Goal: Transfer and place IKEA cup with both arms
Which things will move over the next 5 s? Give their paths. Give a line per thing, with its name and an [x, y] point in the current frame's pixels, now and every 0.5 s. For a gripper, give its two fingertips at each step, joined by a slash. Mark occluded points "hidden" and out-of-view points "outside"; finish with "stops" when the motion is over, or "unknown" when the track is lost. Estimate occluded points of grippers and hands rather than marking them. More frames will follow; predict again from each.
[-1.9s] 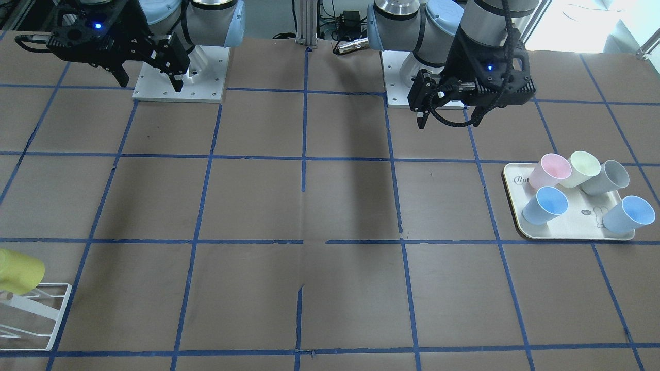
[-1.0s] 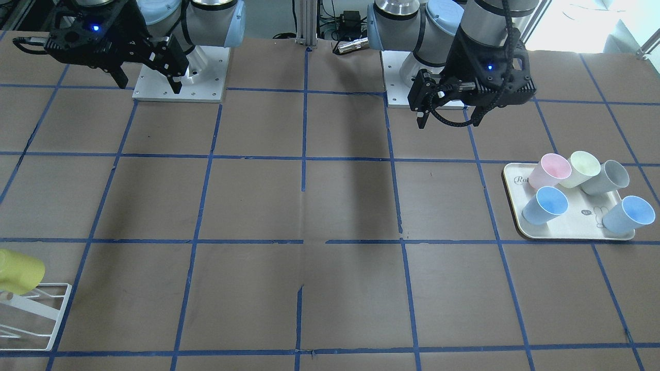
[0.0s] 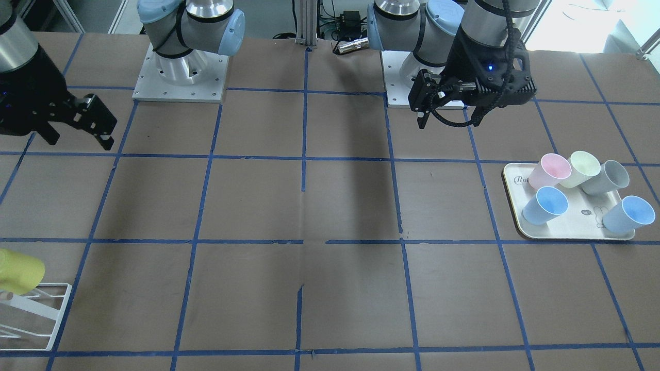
yellow cup: [16, 271] [16, 271] [16, 271] [16, 271] [16, 271] [16, 271] [16, 271] [16, 270] [16, 268] [15, 265] [31, 249]
robot's right gripper: [110, 143]/[60, 138] [73, 174]/[24, 171] [46, 198]/outside [34, 223]/outside [22, 240]/outside [21, 252]/outside [31, 259]/outside [24, 266]/outside [27, 268]/outside [23, 267]/outside [5, 256]/outside

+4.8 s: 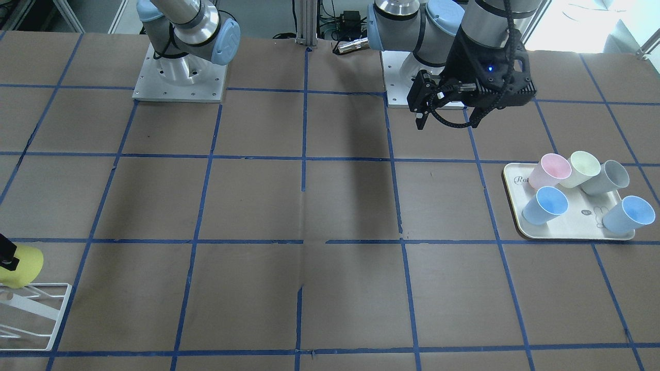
yellow cup: [14, 264] [57, 224] [99, 185] [141, 145] [191, 114] [229, 90] [247, 80] [264, 71] [272, 66] stops
robot's left gripper: [466, 123]/[419, 125] [467, 123]/[420, 125] [464, 123]/[417, 125] [441, 121]/[400, 117] [390, 106]/[366, 88] [353, 88]/[344, 51] [311, 80]/[301, 36] [300, 64]/[292, 15] [297, 61]/[289, 12] [293, 58]/[286, 13] [287, 51]/[282, 21]
robot's right gripper: [15, 263]/outside outside [33, 184]/outside [134, 135]/[116, 159] [187, 87]/[185, 121] [226, 77]/[228, 109] [246, 65]/[250, 98] [251, 58]/[254, 91] [256, 54]/[259, 87] stops

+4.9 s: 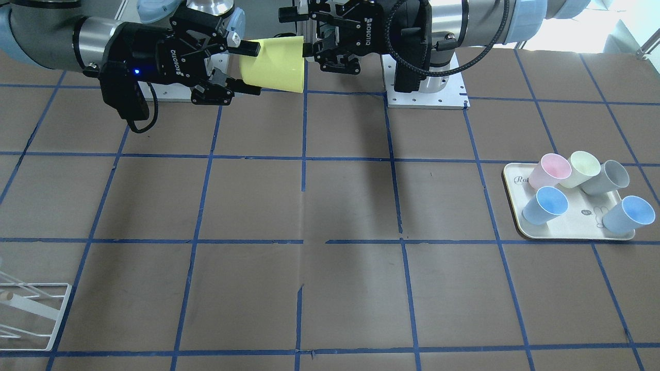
yellow cup: [273, 64] [275, 60] [287, 68] [320, 99] [353, 131] [408, 153] [506, 153] [595, 157] [616, 181] [606, 197] [588, 207]
robot's left gripper: [288, 53]/[282, 19] [283, 41]/[281, 32] [282, 35]/[282, 33] [283, 35]/[283, 33] [311, 93]/[310, 92] [389, 145]/[388, 145] [493, 147]/[491, 147] [576, 141]/[574, 140] [599, 168]/[598, 167] [591, 185]/[590, 185] [580, 191]/[576, 190]
robot's right gripper: [256, 53]/[259, 87] [256, 53]/[259, 87] [252, 53]/[257, 89] [235, 50]/[243, 94] [188, 58]/[196, 97] [176, 71]/[167, 98] [163, 94]/[133, 98] [169, 109]/[125, 101] [169, 113]/[122, 102] [166, 113]/[119, 101] [173, 113]/[126, 104]

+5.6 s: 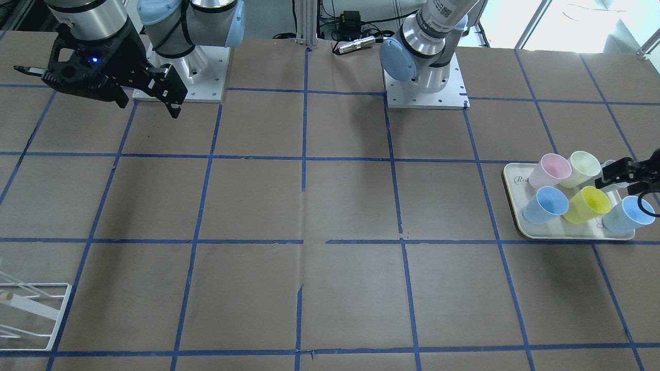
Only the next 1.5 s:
robot's left gripper: [610, 186]/[584, 180] [581, 175]/[546, 176] [498, 142]/[454, 147] [475, 131]/[429, 135]

